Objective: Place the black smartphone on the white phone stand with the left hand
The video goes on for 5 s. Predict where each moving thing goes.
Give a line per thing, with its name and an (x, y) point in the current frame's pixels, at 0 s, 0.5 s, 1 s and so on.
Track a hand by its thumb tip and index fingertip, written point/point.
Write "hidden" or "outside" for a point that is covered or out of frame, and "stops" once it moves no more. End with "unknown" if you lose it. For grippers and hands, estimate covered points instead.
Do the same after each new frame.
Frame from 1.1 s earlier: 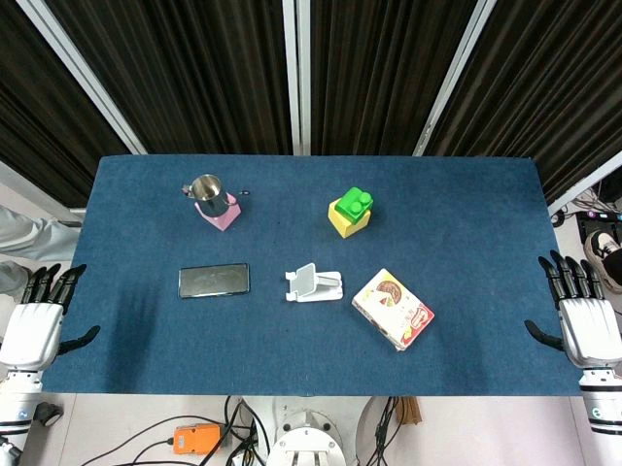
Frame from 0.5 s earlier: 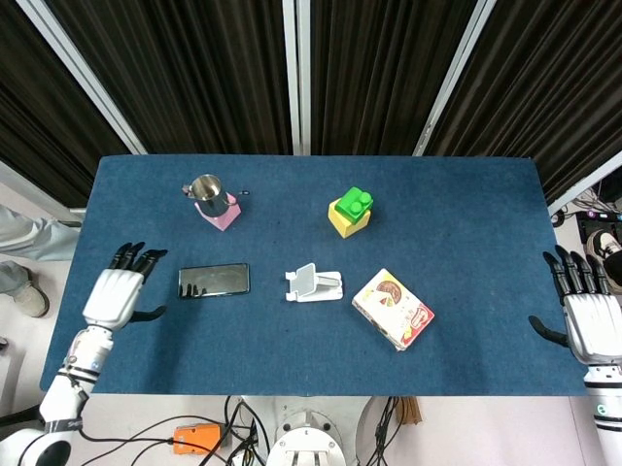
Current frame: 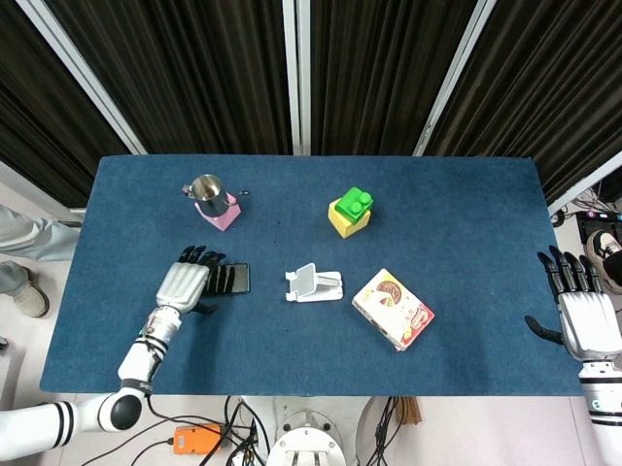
black smartphone: (214, 281) (214, 281) (215, 280) (220, 279) (235, 276) (258, 272) (295, 267) (307, 270) (310, 273) stops
left robot hand: (216, 309)/(224, 256) (226, 302)/(228, 259) (228, 299)/(227, 261) (231, 297)/(230, 260) (246, 295)/(244, 256) (266, 292)/(266, 251) (304, 286)/(301, 246) (317, 288)/(314, 249) (319, 290)/(317, 251) (321, 292)/(320, 251) (322, 298)/(318, 245)
right robot hand: (526, 317)/(538, 253) (528, 318)/(541, 254) (529, 319)/(542, 255) (529, 320)/(543, 256) (530, 321)/(544, 257) (532, 323)/(546, 258) (534, 325)/(548, 261) (535, 326)/(550, 262) (536, 326)/(551, 262) stops

